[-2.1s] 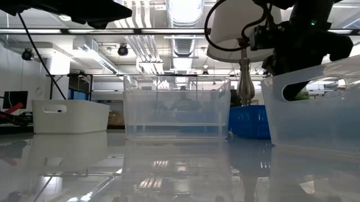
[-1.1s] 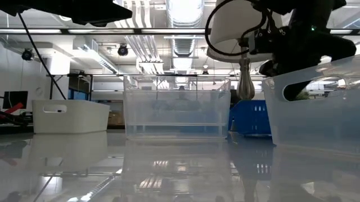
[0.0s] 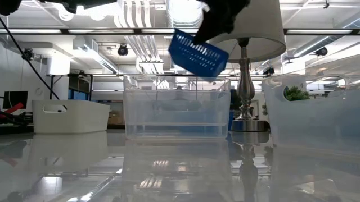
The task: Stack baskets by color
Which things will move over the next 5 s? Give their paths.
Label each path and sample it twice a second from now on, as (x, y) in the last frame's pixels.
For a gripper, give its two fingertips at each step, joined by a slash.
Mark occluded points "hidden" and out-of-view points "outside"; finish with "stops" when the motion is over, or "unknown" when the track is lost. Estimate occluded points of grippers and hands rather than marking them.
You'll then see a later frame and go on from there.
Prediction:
blue perforated basket: (198, 54) (197, 85) (198, 93) (200, 102) (201, 106) (201, 111) (202, 115) stops
robot's left gripper: outside (111, 0)/(111, 0) (111, 1)/(111, 1) (111, 1)/(111, 1) (111, 1)/(111, 1) (111, 0)/(111, 0) (111, 1)/(111, 1) (112, 1)/(112, 1) (112, 2)/(112, 2) (114, 4)/(114, 4) (119, 14)/(119, 14)
robot's right gripper: (193, 44)/(193, 44) (189, 76)/(189, 76) (191, 87)/(191, 86) (191, 87)/(193, 87) (192, 89)/(194, 88) (171, 79)/(171, 79) (172, 100)/(172, 100) (170, 66)/(170, 66) (187, 53)/(187, 53) (206, 59)/(206, 59) (231, 61)/(231, 61)

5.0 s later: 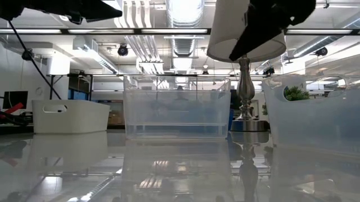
robot's left gripper: (118, 12)/(118, 12) (127, 19)/(127, 19) (129, 16)/(129, 16) (140, 21)/(140, 21) (134, 18)/(134, 18) (121, 15)/(121, 15) (120, 18)/(120, 18) stops
robot's right gripper: (229, 60)/(229, 60) (246, 50)/(246, 50) (251, 16)/(251, 16) (253, 24)/(253, 24) (269, 60)/(269, 60) (321, 93)/(321, 92) (322, 96)/(329, 94) (315, 107)/(326, 105) (308, 110)/(320, 109) (310, 116)/(321, 115) (309, 106)/(319, 105)

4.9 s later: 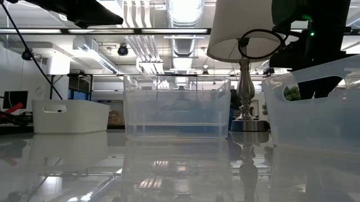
blue perforated basket: (336, 125) (336, 125) (333, 125) (316, 101) (299, 77) (241, 56) (209, 87) (206, 102) (205, 112) stops
robot's right gripper: (307, 108)/(318, 107) (313, 113)/(323, 112) (316, 122)/(320, 121) (307, 108)/(307, 108) (261, 71)/(261, 71) (215, 42)/(215, 42) (189, 71)/(189, 71) (181, 87)/(183, 87) (185, 75)/(187, 75) (205, 28)/(205, 30) outside

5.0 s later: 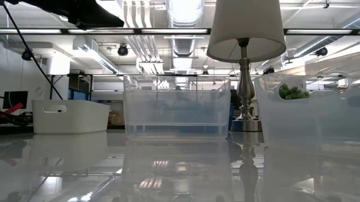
translucent plastic basket with handles: (316, 108) (316, 108) (315, 107) (311, 86) (271, 54) (228, 31) (180, 25) (184, 45) (175, 77) stops
robot's left gripper: (121, 23)/(121, 23) (121, 23)/(121, 23) (121, 23)/(121, 23) (120, 23)/(120, 23) (107, 16)/(107, 16) (103, 13)/(103, 13) (102, 14)/(102, 14) (102, 14)/(102, 14) (103, 14)/(103, 14) outside (108, 27)/(108, 27)
robot's right gripper: outside outside outside outside (262, 4)/(262, 4) outside outside (179, 19)/(179, 19) (179, 22)/(179, 26) outside/(198, 2) (239, 52)/(239, 52)

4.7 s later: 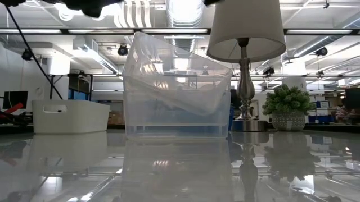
translucent plastic basket with handles: (175, 77) (175, 77) (175, 77) (175, 77) (176, 77) (177, 68) (183, 58) (179, 74) (178, 86) (177, 94) (177, 94)
robot's left gripper: outside (118, 24)/(118, 24) (144, 7)/(141, 4) (167, 42)/(165, 41) (164, 57)/(161, 57) (162, 51)/(162, 51) (166, 44)/(166, 44) (162, 52)/(162, 52) (153, 34)/(149, 31) (118, 44)/(118, 42) (108, 56)/(110, 54)
robot's right gripper: (204, 2)/(203, 3) (240, 70)/(240, 70) (237, 58)/(237, 58) (244, 54)/(244, 54) (247, 57)/(247, 57) (247, 58)/(247, 58) (247, 58)/(247, 58) (247, 58)/(247, 58) (247, 61)/(247, 61) (240, 56)/(240, 56) (234, 37)/(234, 37)

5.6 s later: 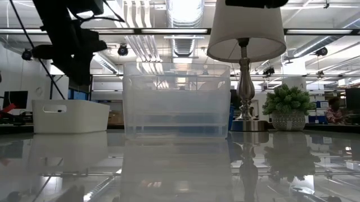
white plastic basket: (70, 116) (70, 116) (70, 116) (66, 116) (94, 96) (114, 47) (35, 21) hidden hidden hidden hidden
robot's left gripper: (80, 81)/(85, 81) (74, 90)/(85, 92) (81, 105)/(93, 107) (86, 108)/(89, 109) (102, 91)/(102, 91) (114, 35)/(114, 35) outside outside outside outside outside
robot's right gripper: (226, 3)/(226, 3) (228, 12)/(228, 12) (228, 12)/(228, 12) (228, 12)/(228, 12) (228, 13)/(228, 13) (229, 16)/(229, 16) stops

